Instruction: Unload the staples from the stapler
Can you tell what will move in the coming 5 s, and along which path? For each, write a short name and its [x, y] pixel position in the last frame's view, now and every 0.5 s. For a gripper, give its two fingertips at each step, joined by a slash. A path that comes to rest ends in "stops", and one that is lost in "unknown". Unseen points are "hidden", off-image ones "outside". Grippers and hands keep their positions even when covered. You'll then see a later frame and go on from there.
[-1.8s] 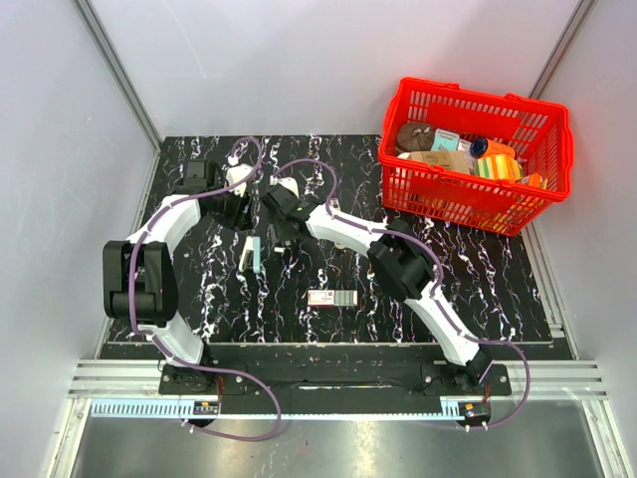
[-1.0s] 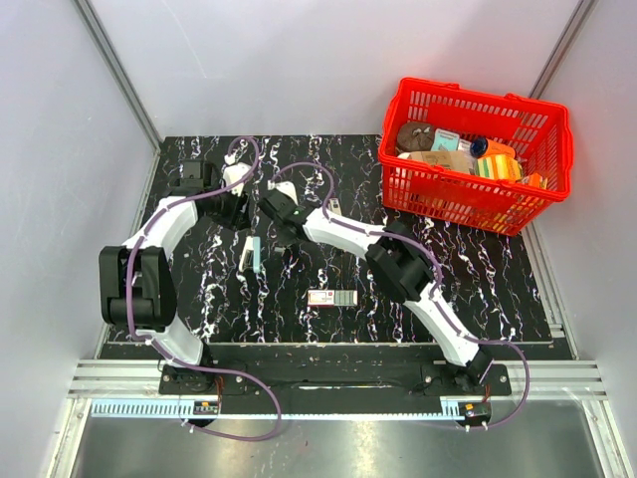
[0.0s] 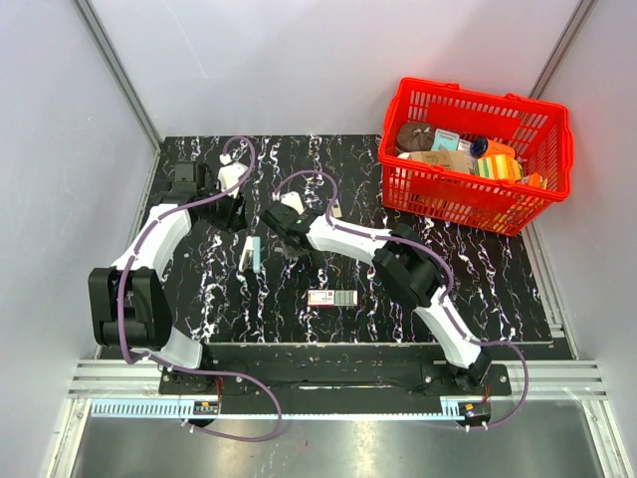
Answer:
left gripper: [233, 232]/[246, 229] [233, 232]/[246, 229] [233, 233]/[246, 230] [233, 234]/[246, 231] [233, 235]/[246, 232] [253, 245]/[266, 242] [266, 253]/[279, 248] [267, 257]/[281, 251] stops
right gripper: [285, 256]/[297, 252] [285, 258]/[295, 255] [285, 261]/[295, 258] [287, 263]/[295, 261] [288, 264]/[295, 262] [311, 271]/[318, 269] [331, 291]/[337, 290] [339, 301]/[345, 300] stops

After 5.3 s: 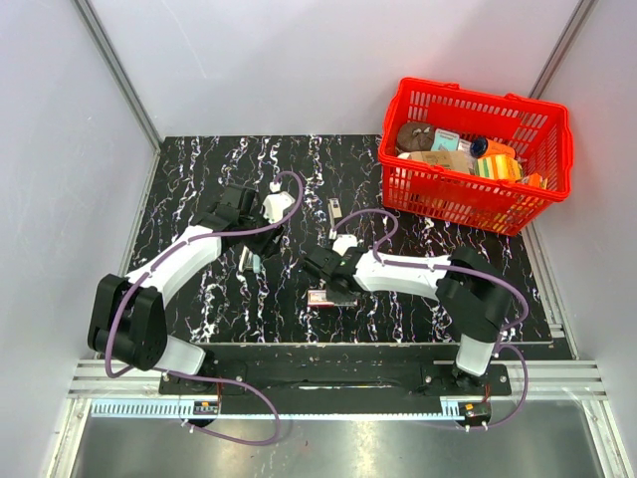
small silver staple strip: hidden [280, 249] hidden hidden hidden hidden hidden [308, 227] [312, 218] stops
left gripper: [265, 258]/[279, 252] [267, 256]/[279, 249] [273, 253]/[282, 246] [277, 255]/[284, 245] [278, 254]/[282, 246] [278, 253]/[282, 247] [292, 241]/[295, 237] [306, 228]/[308, 224] [312, 219]/[312, 215] stops
right gripper: [338, 301]/[348, 300] [338, 282]/[349, 282] [337, 274]/[348, 276] [340, 270]/[350, 274] [344, 269]/[353, 273] [347, 269]/[356, 273] [350, 262]/[357, 267] [343, 251]/[349, 258] [323, 241]/[328, 248] [314, 235]/[319, 242] [308, 228]/[312, 234]

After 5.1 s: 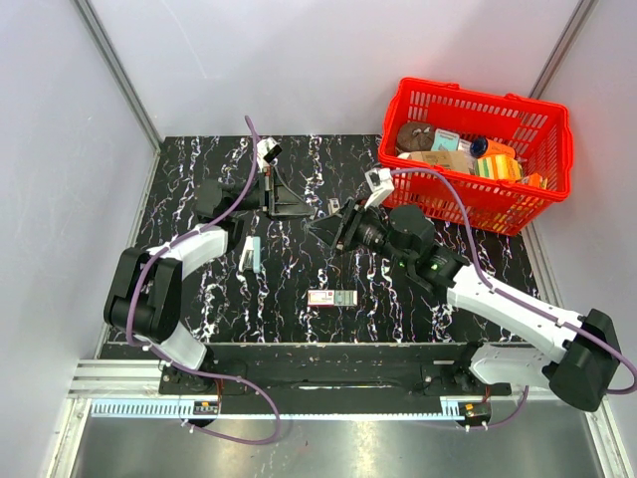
left gripper: [314, 214]/[314, 210] [313, 213]/[313, 209] [312, 212]/[312, 208] [304, 206]/[304, 201] [297, 224]/[303, 218] [293, 238]/[303, 232] [293, 244]/[303, 238] [294, 245]/[304, 239] [294, 245]/[304, 239] [294, 245]/[304, 239] [290, 263]/[303, 258]
right gripper: [307, 226]/[311, 232] [307, 219]/[310, 224] [309, 214]/[310, 218] [314, 223]/[316, 227] [335, 279]/[340, 280] [345, 300]/[351, 300] [345, 299]/[352, 299] [345, 300]/[353, 300] [345, 301]/[353, 301] [345, 301]/[353, 301] [353, 300]/[360, 302]

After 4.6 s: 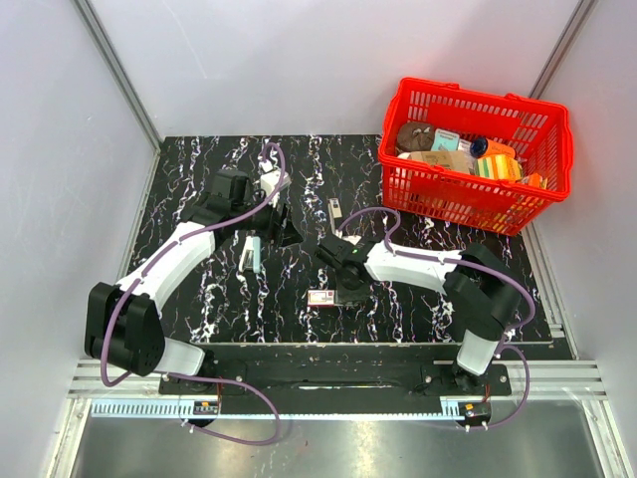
left gripper: [294, 245]/[304, 239] [289, 267]/[303, 262] [285, 290]/[303, 285] [293, 302]/[305, 295] [299, 306]/[307, 297] [301, 306]/[308, 297] [302, 306]/[308, 297] [302, 306]/[308, 297] [295, 294]/[304, 285] [286, 277]/[300, 267] [274, 262]/[292, 252]
right gripper: [345, 301]/[353, 301] [355, 299]/[361, 302] [364, 298]/[370, 303] [358, 296]/[361, 302] [356, 296]/[359, 302] [353, 295]/[356, 301] [343, 298]/[346, 303] [339, 299]/[342, 303] [341, 296]/[350, 301] [346, 292]/[365, 298] [350, 284]/[376, 291]

